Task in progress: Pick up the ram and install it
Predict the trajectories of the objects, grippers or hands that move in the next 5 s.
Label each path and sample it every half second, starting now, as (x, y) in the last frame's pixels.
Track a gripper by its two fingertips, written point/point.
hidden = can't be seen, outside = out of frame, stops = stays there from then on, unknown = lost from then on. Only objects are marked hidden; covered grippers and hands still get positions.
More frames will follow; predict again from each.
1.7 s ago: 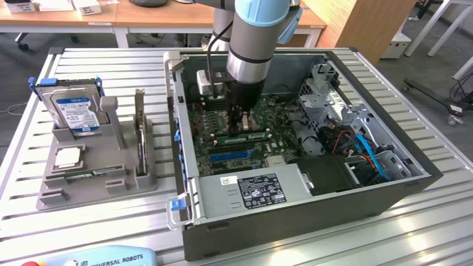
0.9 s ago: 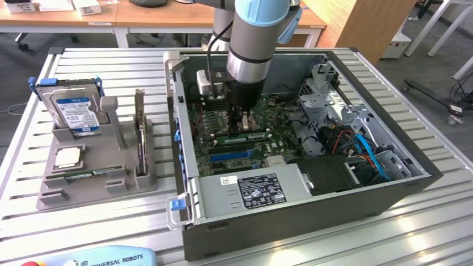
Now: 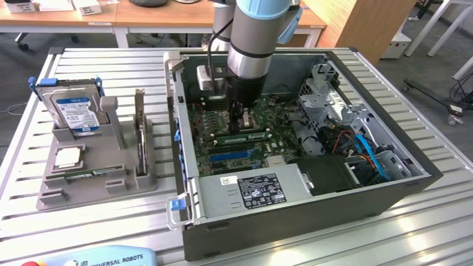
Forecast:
gripper: (233, 133)/(233, 133) (233, 130)/(233, 130) (234, 128)/(234, 128) (234, 127)/(234, 127) (234, 127)/(234, 127) (237, 127)/(237, 127) (240, 127)/(240, 127) (244, 126)/(244, 126) (247, 126)/(247, 126) stops

